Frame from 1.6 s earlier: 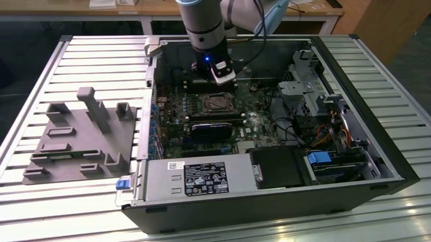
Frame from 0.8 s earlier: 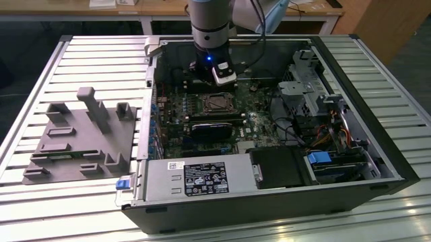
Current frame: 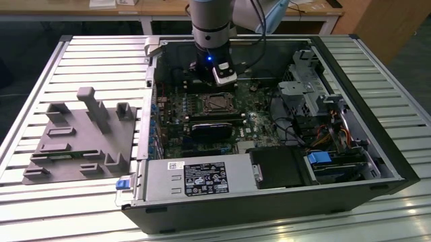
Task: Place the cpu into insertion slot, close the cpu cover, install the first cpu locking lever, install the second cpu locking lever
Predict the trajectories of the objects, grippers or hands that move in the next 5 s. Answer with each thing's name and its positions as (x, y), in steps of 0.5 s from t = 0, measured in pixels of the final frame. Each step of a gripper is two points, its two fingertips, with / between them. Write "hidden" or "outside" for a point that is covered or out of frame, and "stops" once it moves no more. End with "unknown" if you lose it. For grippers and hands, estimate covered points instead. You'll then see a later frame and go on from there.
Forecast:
gripper: (216, 93)/(216, 93) (216, 94)/(216, 94) (216, 96)/(216, 96) (217, 98)/(217, 98) (217, 101)/(217, 101) (218, 103)/(217, 103) (218, 104)/(218, 104) (218, 103)/(218, 103) (218, 101)/(218, 101) (218, 98)/(218, 98) (219, 96)/(218, 96)

